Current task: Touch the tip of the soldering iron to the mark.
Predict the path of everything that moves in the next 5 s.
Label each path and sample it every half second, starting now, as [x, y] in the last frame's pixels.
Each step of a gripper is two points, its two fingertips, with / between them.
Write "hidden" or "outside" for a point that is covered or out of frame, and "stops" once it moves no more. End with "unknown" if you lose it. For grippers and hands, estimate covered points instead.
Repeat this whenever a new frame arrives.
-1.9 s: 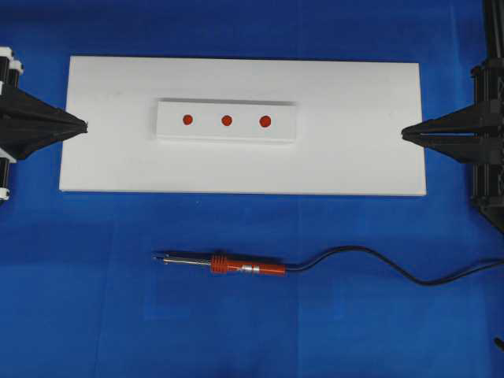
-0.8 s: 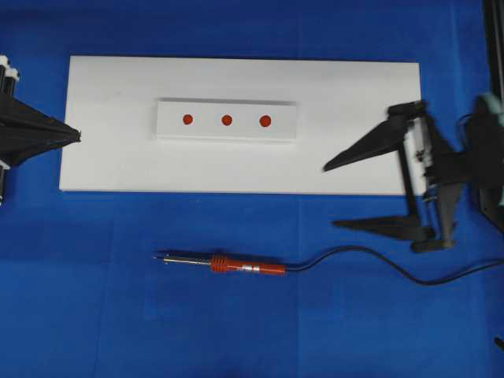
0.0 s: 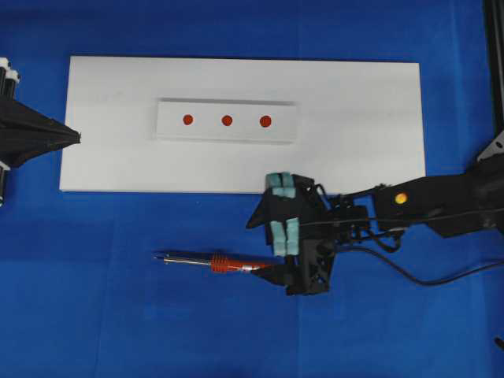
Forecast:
red-handled soldering iron: [224, 265] [224, 265] [224, 265] [225, 260] [229, 252] [232, 244] [237, 191] [251, 145] [269, 125] [288, 104] [291, 105]
robot's right gripper: [253, 277]/[253, 226] [237, 288]/[240, 240] [232, 281]/[234, 255] [233, 271]/[234, 264] [243, 259]/[244, 252] [249, 253]/[249, 245] [251, 195]/[251, 188] [260, 120]/[260, 113] [265, 103]/[266, 95] [291, 109]/[292, 102] [296, 110]/[296, 103]

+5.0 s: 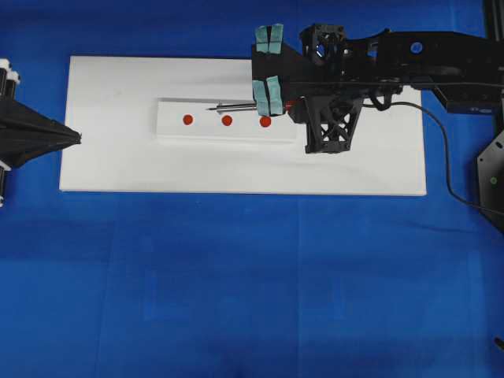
red-handled soldering iron: [291, 105] [287, 105] [266, 110] [254, 113] [254, 113] [254, 113] [256, 103] [268, 92] [282, 95] [299, 96] [306, 97]
robot's right gripper: [296, 110]/[296, 103] [291, 110]/[292, 103] [268, 115]/[269, 108] [268, 117]/[268, 111] [268, 117]/[268, 111] [268, 117]/[268, 111] [269, 105]/[270, 98] [278, 95]/[279, 88] [297, 99]/[298, 92] [314, 101]/[315, 94] [314, 101]/[315, 94]

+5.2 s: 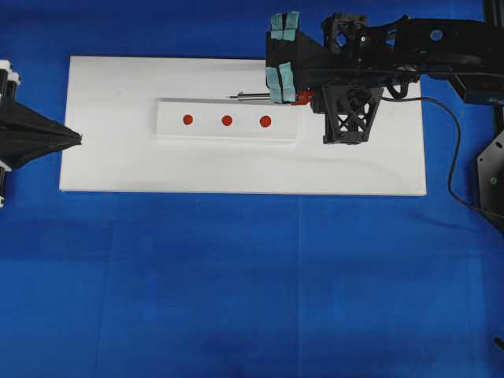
red-handled soldering iron: [306, 97] [300, 107] [294, 114] [293, 117] [293, 117] [293, 116] [294, 111] [298, 87] [307, 89] [323, 91] [340, 93]
robot's right gripper: [314, 101]/[315, 94] [312, 111]/[313, 104] [305, 119]/[306, 113] [304, 121]/[305, 114] [304, 121]/[305, 115] [304, 121]/[305, 115] [306, 116]/[306, 110] [311, 92]/[312, 84] [313, 91]/[314, 84] [354, 100]/[355, 92] [361, 100]/[362, 93]

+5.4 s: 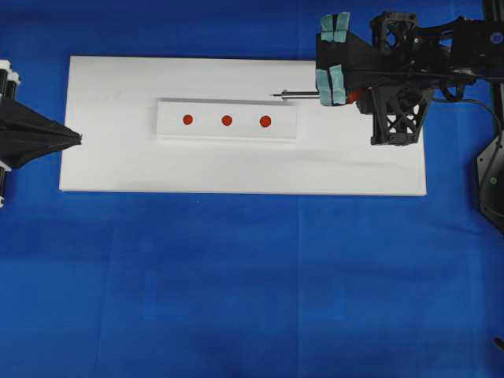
red-handled soldering iron: [354, 94] [341, 105] [336, 110] [333, 113] [331, 116] [332, 111] [339, 97] [346, 79] [343, 100] [350, 190] [311, 227]
robot's right gripper: [360, 100]/[361, 93] [354, 107]/[355, 100] [339, 118]/[340, 111] [342, 120]/[343, 114] [342, 120]/[343, 114] [342, 121]/[343, 114] [350, 101]/[350, 94] [358, 83]/[359, 75] [356, 106]/[357, 98] [359, 202]/[360, 194] [347, 228]/[348, 220]

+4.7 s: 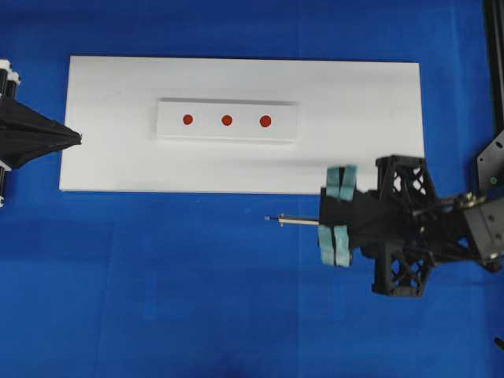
red-handled soldering iron: [352, 224] [286, 228] [229, 234] [216, 245] [218, 256] stops
robot's right gripper: [364, 227]/[365, 219] [314, 232]/[315, 224] [232, 236]/[233, 228] [220, 244]/[220, 237] [225, 264]/[225, 257] [225, 268]/[225, 261] [224, 272]/[225, 255] [226, 286]/[230, 235] [246, 272]/[251, 212] [236, 195]/[247, 139] [238, 148]/[252, 94]

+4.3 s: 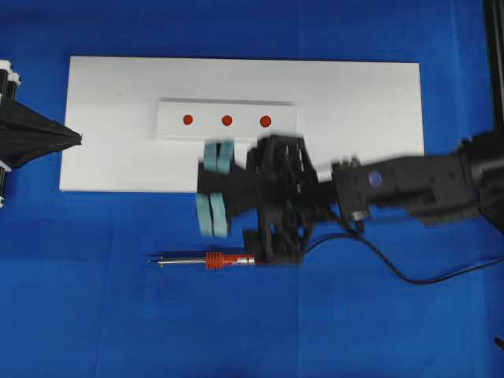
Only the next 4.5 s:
robot's right gripper: [239, 240]/[248, 182] [236, 148]/[251, 94] [267, 140]/[282, 83] [380, 132]/[391, 71] [428, 148]/[435, 91] [423, 156]/[428, 101] stops

